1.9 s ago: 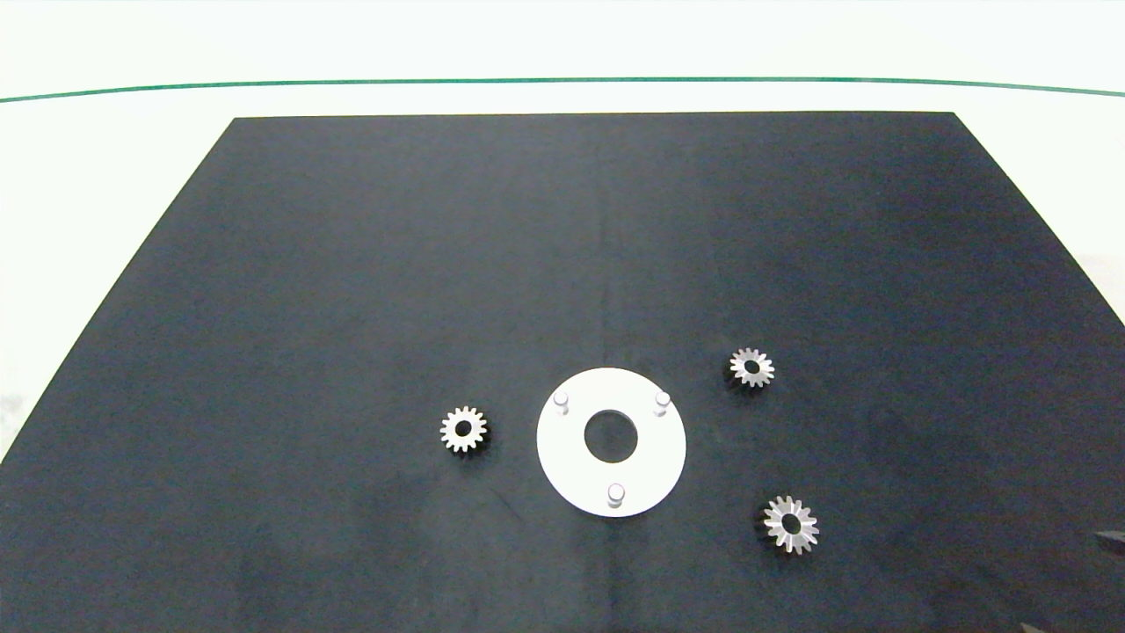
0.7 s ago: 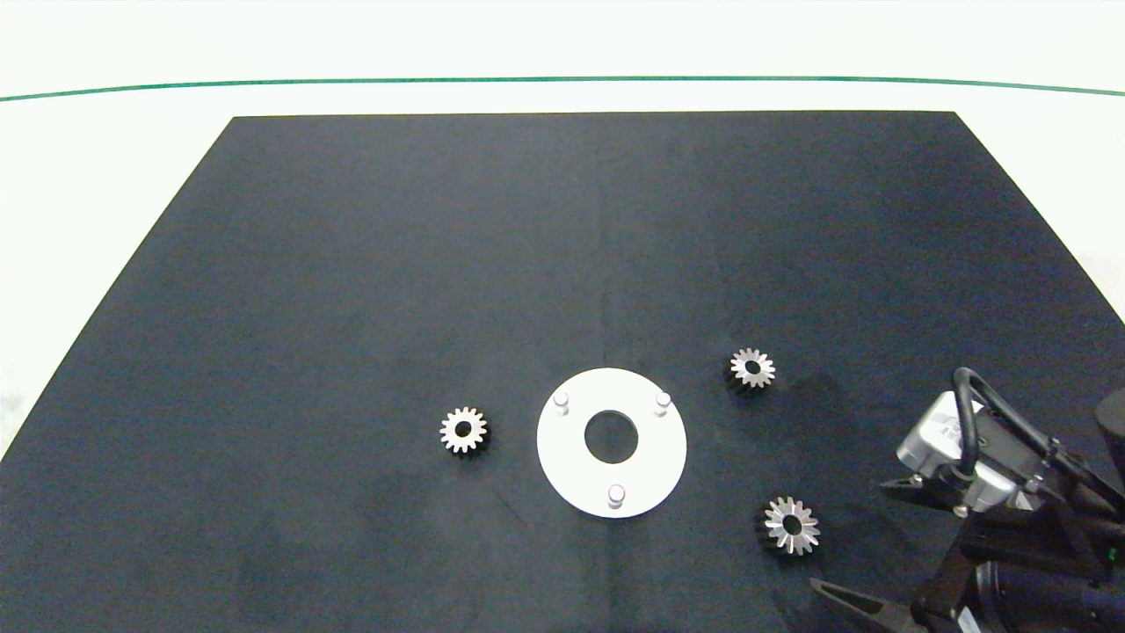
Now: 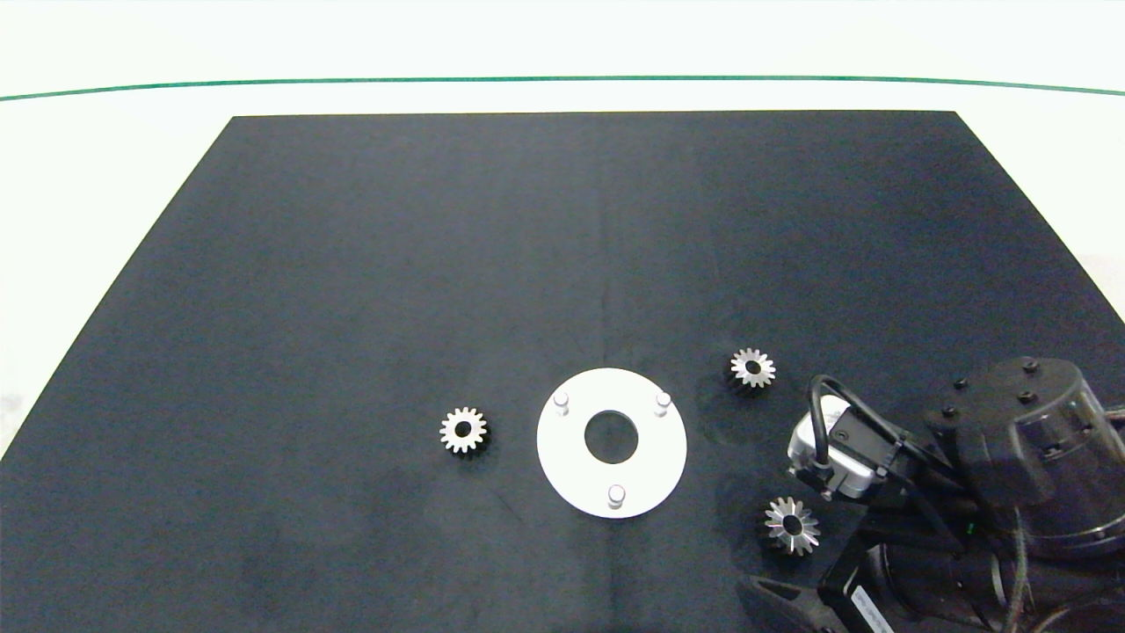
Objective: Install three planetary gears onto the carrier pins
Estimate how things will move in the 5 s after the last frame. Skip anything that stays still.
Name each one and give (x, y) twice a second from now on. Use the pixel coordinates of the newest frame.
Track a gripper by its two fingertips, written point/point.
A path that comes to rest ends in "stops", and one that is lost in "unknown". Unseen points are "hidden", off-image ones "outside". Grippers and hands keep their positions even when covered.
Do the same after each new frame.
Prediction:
small silver gear: (789, 524) (789, 524) (789, 524) (789, 524) (788, 521) (787, 520) (787, 520) (787, 520) (789, 501) (773, 481) (689, 475)
robot's right gripper: (759, 575)/(825, 485) (750, 568)/(808, 492) (751, 555)/(800, 493) (762, 542)/(801, 495) (765, 537)/(794, 503) (765, 527)/(783, 505) (772, 526)/(780, 516) (774, 522)/(778, 517) (772, 495)/(777, 490) (758, 474)/(762, 468) (675, 467)/(679, 460)

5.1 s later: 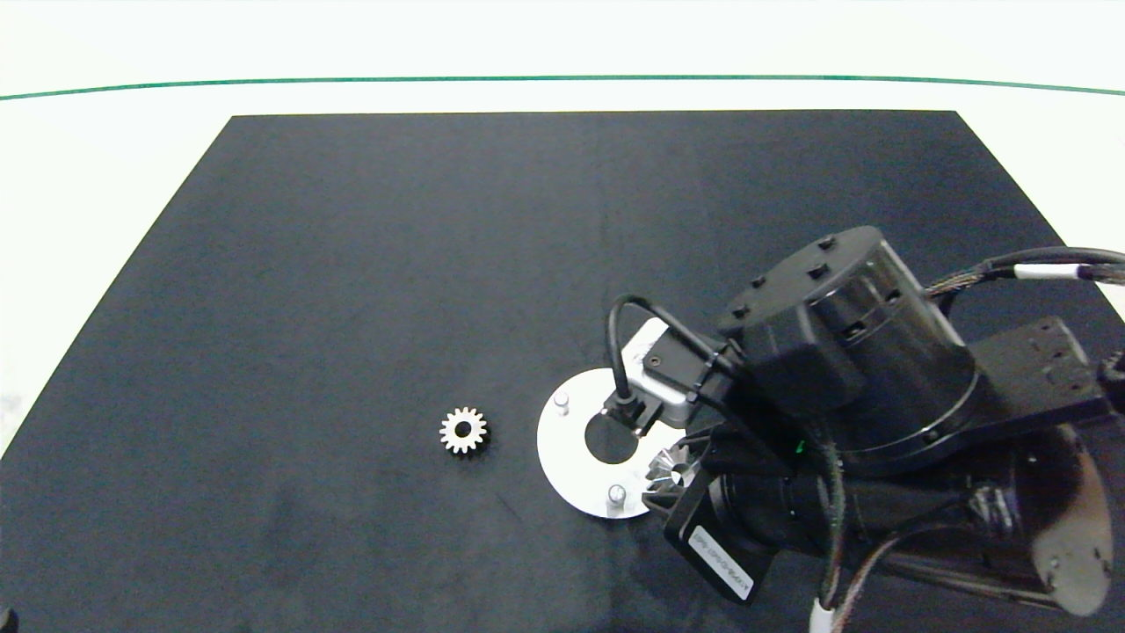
small silver gear: (677, 475) (643, 487) (621, 492) stops
robot's right gripper: (662, 470)/(667, 464) (618, 492)/(622, 486) (610, 486)/(614, 479) (605, 483)/(609, 477) (605, 483)/(609, 476) (577, 535)/(642, 434) (577, 535)/(644, 434) (668, 445)/(751, 355) (807, 401)/(894, 351) (755, 383)/(834, 340) (717, 377)/(785, 339)

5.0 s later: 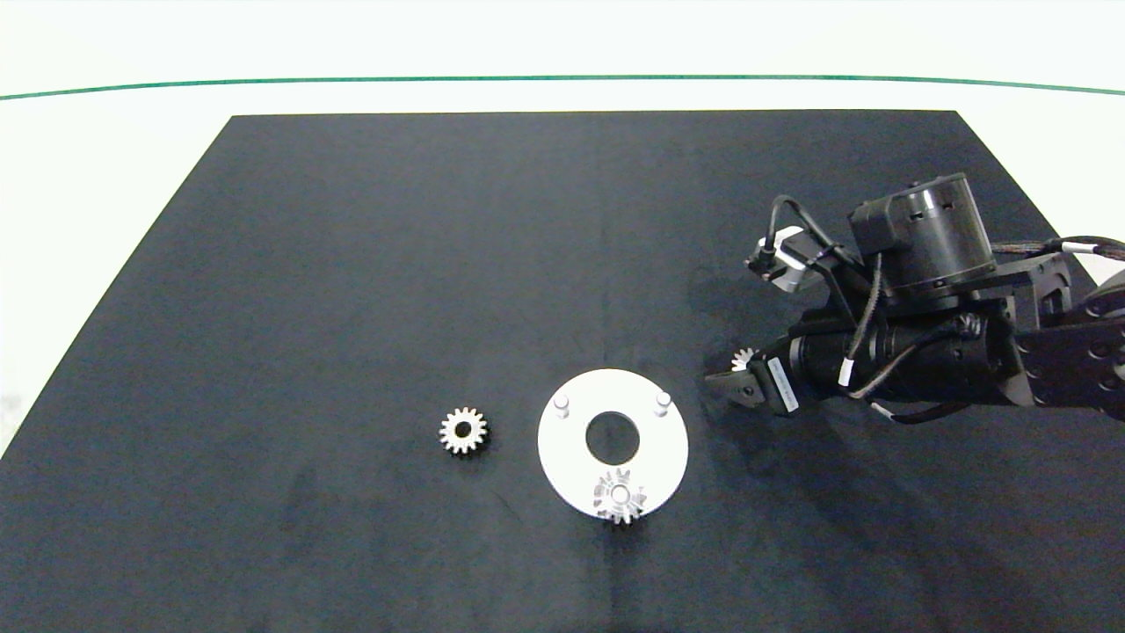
small silver gear: (752, 369) (752, 369) (752, 369) (752, 369) (749, 368) (749, 367) (752, 366) (759, 363) (748, 365) (702, 382) (673, 393)
robot's right gripper: (717, 377)/(785, 339) (713, 370)/(768, 340) (722, 378)/(766, 352) (732, 382)/(764, 363) (738, 374)/(760, 362) (744, 372)/(754, 366) (748, 370)/(750, 369) (762, 362)/(762, 362) (750, 364)/(750, 364) (691, 388)/(691, 388) (673, 393)/(673, 393)

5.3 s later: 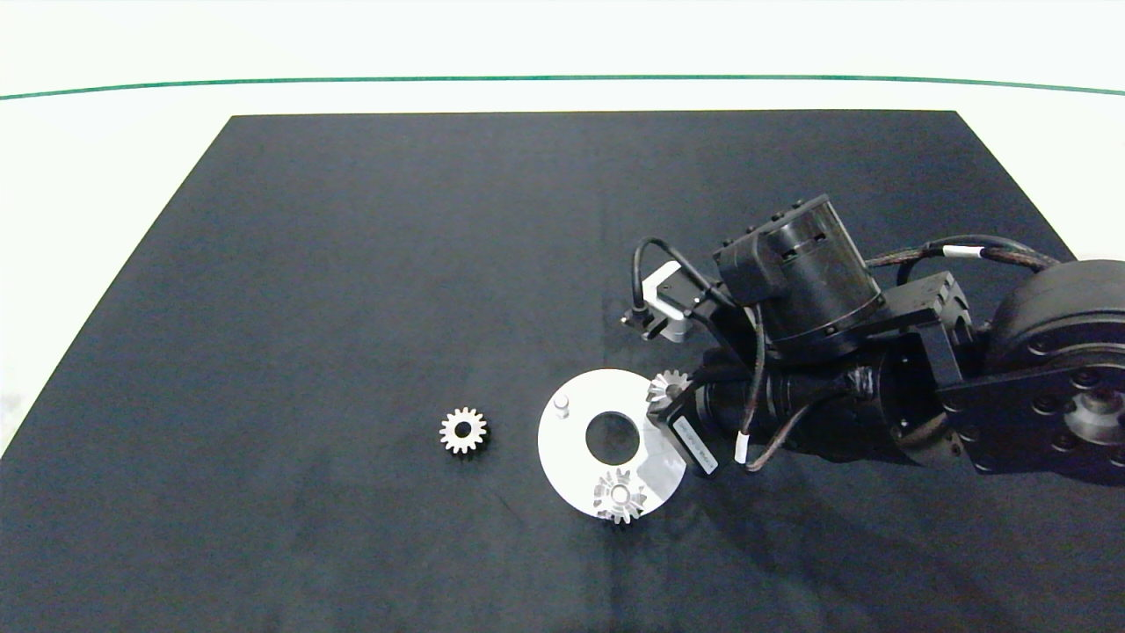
robot's left gripper: outside outside outside outside outside outside outside outside outside/(16, 594) (186, 456)/(285, 535) (369, 422)/(453, 494)
robot's right gripper: (672, 392)/(672, 392) (672, 390)/(672, 390) (671, 392)/(671, 392) (670, 387)/(670, 387) (669, 385)/(669, 385) (668, 391)/(668, 391) (628, 427)/(700, 359) (631, 421)/(705, 352) (849, 368)/(951, 292) outside outside

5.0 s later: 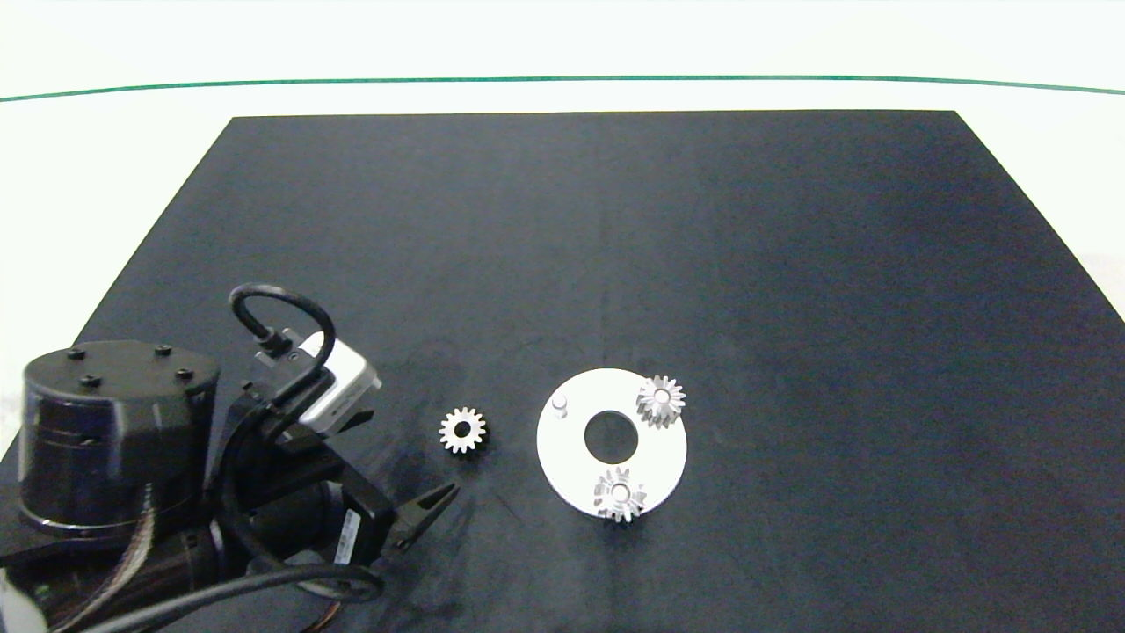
small silver gear: (464, 431) (464, 431) (464, 431) (464, 431) (462, 429) (459, 426) (457, 424) (457, 423) (456, 419) (474, 419) (515, 399)
robot's left gripper: (369, 422)/(453, 494) (411, 413)/(489, 477) (428, 403)/(496, 457) (435, 411)/(490, 454) (440, 417)/(484, 452) (448, 418)/(480, 444) (454, 423)/(475, 440) (460, 427)/(470, 435) (463, 430)/(464, 430) (475, 431)/(475, 431) (524, 407)/(525, 408)

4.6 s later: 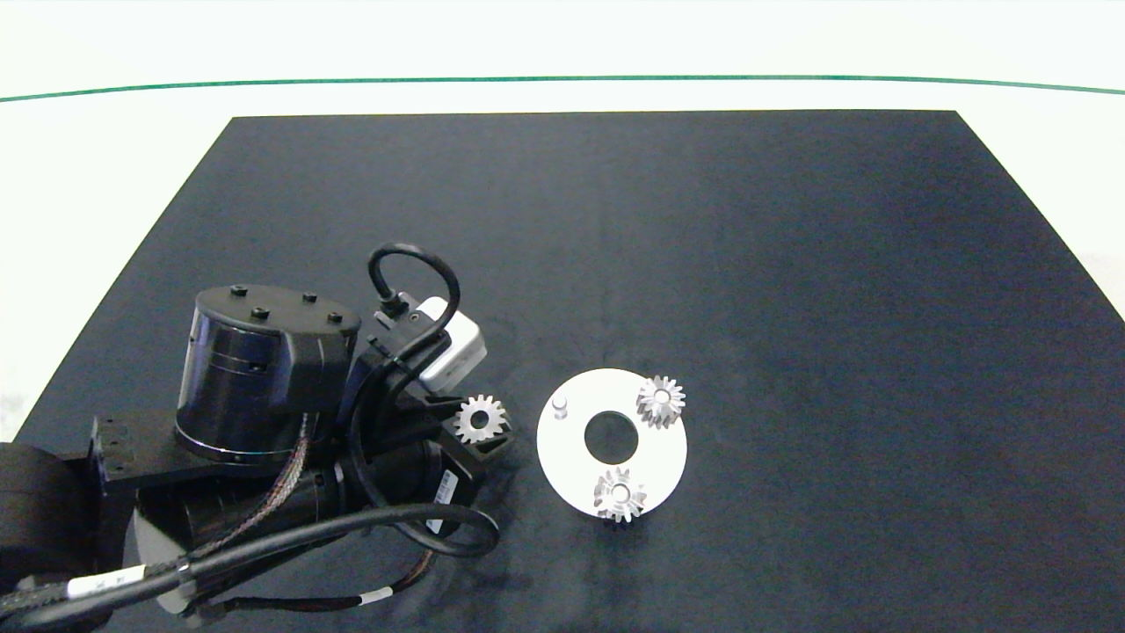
small silver gear: (480, 420) (522, 395) (554, 387) (557, 389) (559, 391) (560, 392) (556, 396) stops
robot's left gripper: (489, 429)/(489, 429) (533, 402)/(533, 402) (561, 396)/(561, 396) (565, 399)/(566, 400) (564, 396)/(564, 397) (563, 398)/(564, 399) (541, 384)/(580, 419) (524, 365)/(602, 436) (490, 346)/(573, 419) (76, 256)/(223, 314) outside

